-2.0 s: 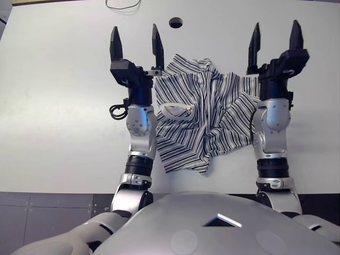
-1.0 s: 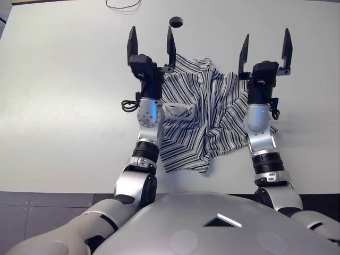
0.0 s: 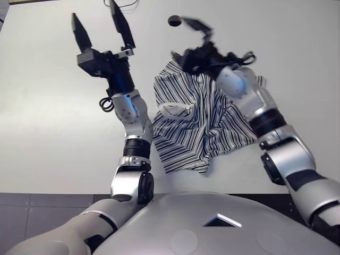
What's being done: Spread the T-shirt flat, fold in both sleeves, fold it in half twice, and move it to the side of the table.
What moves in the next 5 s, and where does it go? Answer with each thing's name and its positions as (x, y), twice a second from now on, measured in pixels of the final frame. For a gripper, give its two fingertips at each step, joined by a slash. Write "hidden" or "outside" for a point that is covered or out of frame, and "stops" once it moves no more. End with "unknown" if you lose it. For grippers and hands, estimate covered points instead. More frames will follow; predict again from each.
striped T-shirt: (205, 113) (223, 101) (242, 89) (243, 91) (250, 98) (250, 98) (250, 98) (224, 83) (214, 80) (213, 82) (201, 91)
left gripper: (73, 13)/(111, 0) (77, 8)/(119, 1) (81, 3)/(127, 1) (226, 90)/(224, 107) (296, 139)/(273, 151) (270, 73)/(251, 100) (222, 69)/(212, 94) (191, 50)/(189, 78) (219, 76)/(214, 101) (240, 100)/(229, 121) (197, 115)/(184, 131)
right gripper: (172, 52)/(182, 18) (218, 52)/(233, 28) (264, 51)/(284, 38) outside outside outside outside (277, 0)/(327, 0) (283, 0)/(335, 0) (284, 0)/(337, 0) (257, 0)/(305, 0)

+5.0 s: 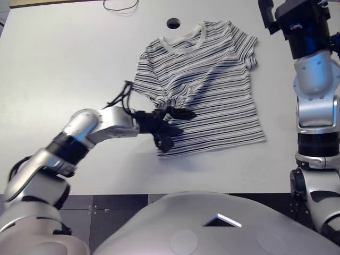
striped T-shirt: (201, 91) (195, 96) (188, 101) (186, 104) stops
left gripper: (197, 115)/(184, 131) (176, 87)/(171, 108) (155, 59)/(158, 85) (155, 51)/(159, 78) (127, 31)/(142, 61) (117, 32)/(131, 61) (119, 46)/(123, 74) (120, 56)/(119, 81) (121, 61)/(119, 80) (120, 69)/(119, 73) (123, 66)/(122, 70)
right gripper: (257, 0)/(305, 0) (237, 33)/(270, 23) (217, 67)/(235, 46) (210, 81)/(220, 57) (211, 85)/(220, 61) (214, 70)/(230, 45) (217, 43)/(247, 17) (220, 28)/(257, 0) (221, 31)/(256, 0) (222, 38)/(256, 2) (221, 45)/(254, 11)

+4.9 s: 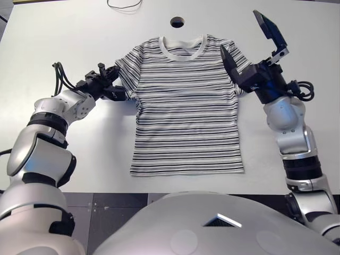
left gripper: (120, 67)/(118, 71) (138, 59)/(138, 64) (159, 66)/(160, 74) (147, 33)/(153, 51) (143, 20)/(153, 40) (143, 19)/(155, 38) (147, 21)/(158, 40) (148, 24)/(159, 43) (150, 29)/(161, 48) (151, 34)/(162, 52) (129, 65)/(144, 83)
right gripper: (221, 45)/(253, 10) (223, 47)/(254, 14) (230, 47)/(261, 16) (273, 81)/(280, 56) (248, 72)/(248, 47) (248, 69)/(248, 52) (248, 62)/(248, 57) (245, 58)/(245, 54) (231, 56)/(231, 52) (214, 60)/(215, 50) (236, 88)/(244, 71)

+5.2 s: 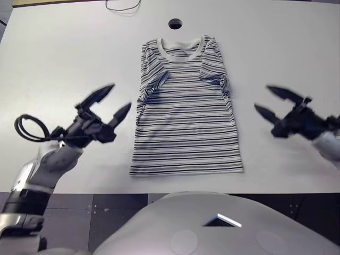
striped T-shirt: (185, 107) (185, 107) (186, 108) (186, 108) (186, 105) (186, 93) (187, 80) (189, 67) (187, 69) (186, 73) (183, 92)
left gripper: (114, 84)/(131, 103) (122, 133)/(123, 149) (143, 152)/(139, 168) (144, 162)/(142, 167) (145, 155)/(143, 158) (146, 114)/(147, 118) (140, 83)/(144, 88) (134, 51)/(142, 57) (109, 14)/(133, 27) (135, 3)/(162, 38) (83, 4)/(136, 23)
right gripper: (254, 104)/(266, 86) (243, 160)/(239, 148) (236, 167)/(228, 155) (234, 167)/(231, 164) (233, 155)/(231, 152) (235, 106)/(234, 102) (233, 68)/(234, 63) (231, 29)/(233, 23) (239, 35)/(258, 19) (208, 84)/(210, 67) (191, 116)/(187, 102)

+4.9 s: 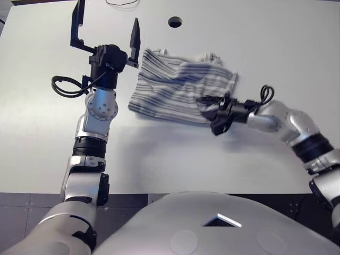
striped T-shirt: (183, 89) (180, 104) (179, 103) (178, 102) (175, 108) (172, 114) (170, 118) (170, 118) (175, 110) (182, 105) (188, 104)
left gripper: (83, 0)/(137, 18) (82, 21)/(132, 46) (152, 81)/(165, 108) (136, 72)/(155, 98) (88, 51)/(125, 72) (40, 30)/(95, 46) (20, 19)/(82, 32) (41, 21)/(96, 36) (68, 26)/(117, 47) (110, 36)/(145, 61) (160, 49)/(173, 77)
right gripper: (200, 113)/(195, 99) (155, 130)/(152, 110) (180, 87)/(181, 69) (194, 69)/(197, 51) (200, 99)/(197, 83) (205, 128)/(197, 116) (199, 137)/(190, 124) (178, 113)/(172, 97) (177, 92)/(174, 76) (186, 99)/(183, 84) (193, 121)/(188, 109)

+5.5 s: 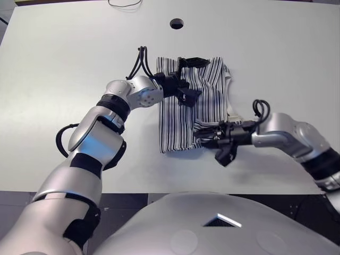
striped T-shirt: (194, 104) (193, 102) (192, 98) (191, 99) (190, 99) (190, 99) (189, 101) (187, 103) stops
left gripper: (210, 62)/(202, 92) (208, 59)/(201, 90) (204, 54)/(198, 85) (200, 56)/(195, 87) (197, 58)/(193, 88) (198, 58)/(194, 89) (198, 58)/(194, 89) (196, 58)/(193, 89) (187, 63)/(186, 94) (174, 94)/(172, 125) (164, 119)/(161, 150)
right gripper: (200, 144)/(193, 134) (194, 125)/(188, 108) (184, 115)/(177, 103) (204, 126)/(199, 111) (213, 123)/(209, 107) (204, 100)/(201, 84) (203, 112)/(197, 97) (206, 131)/(196, 116) (214, 133)/(210, 119) (225, 129)/(220, 116) (233, 125)/(228, 113)

